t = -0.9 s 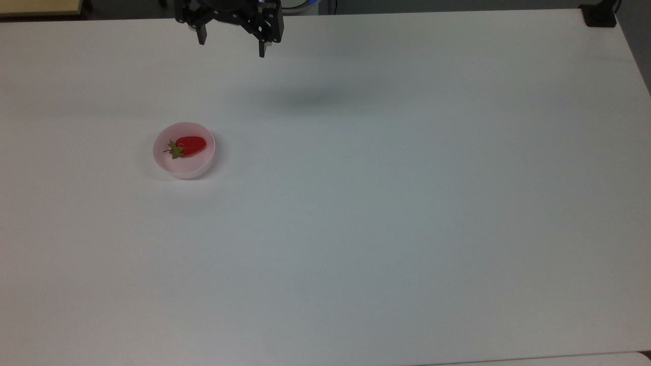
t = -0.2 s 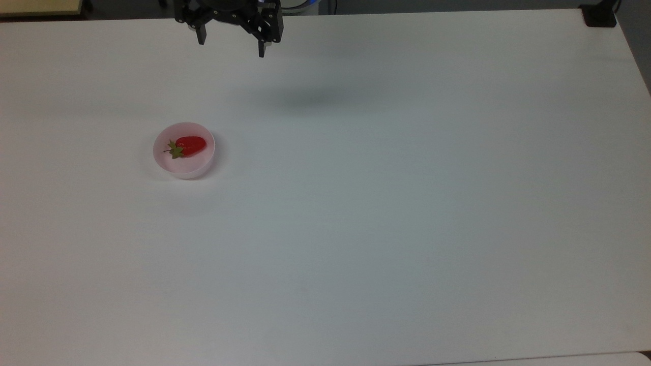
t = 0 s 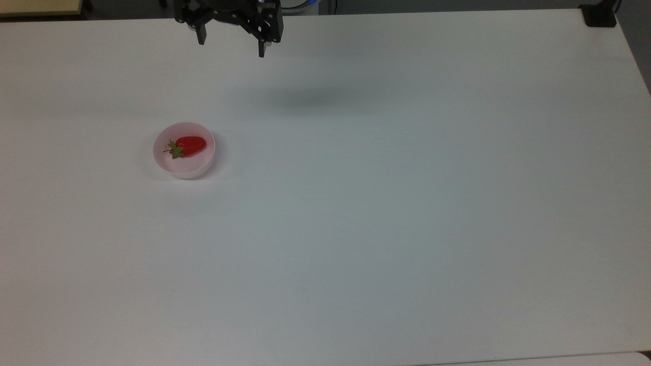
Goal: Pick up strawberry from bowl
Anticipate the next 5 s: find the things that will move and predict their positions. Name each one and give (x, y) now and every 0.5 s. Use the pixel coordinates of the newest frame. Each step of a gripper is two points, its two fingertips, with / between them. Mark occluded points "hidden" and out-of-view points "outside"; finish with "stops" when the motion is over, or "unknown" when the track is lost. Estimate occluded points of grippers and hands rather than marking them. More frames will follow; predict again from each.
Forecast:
gripper: (205, 41)/(258, 51) (205, 42)/(259, 51) (201, 55)/(255, 58) (155, 85)/(206, 86) (158, 115)/(196, 119) (160, 126)/(193, 140) (164, 142)/(195, 158) (165, 145)/(194, 161) (156, 129)/(189, 147) (166, 136)/(198, 152) (172, 148)/(203, 164)

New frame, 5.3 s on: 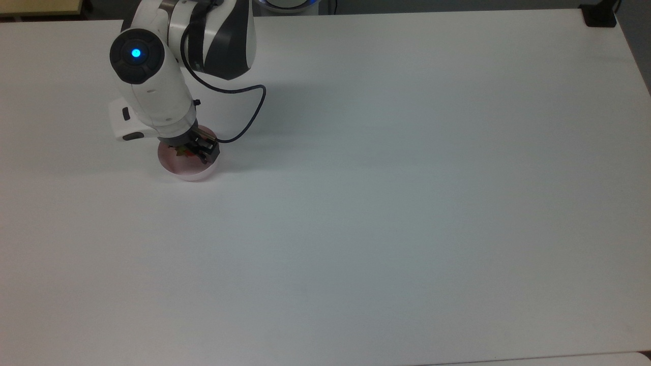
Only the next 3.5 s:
red toy strawberry: (192, 147) (192, 145) (190, 141) (165, 129) (136, 137) (121, 155) (124, 161) (126, 161)
translucent pink bowl: (188, 153) (192, 142) (198, 136) stops
gripper: (176, 148)/(206, 163) (183, 149)/(210, 162) (183, 152)/(201, 161) (169, 138)/(189, 146) (107, 146)/(129, 152) (110, 162)/(134, 168) (87, 147)/(127, 158) (162, 84)/(215, 92)

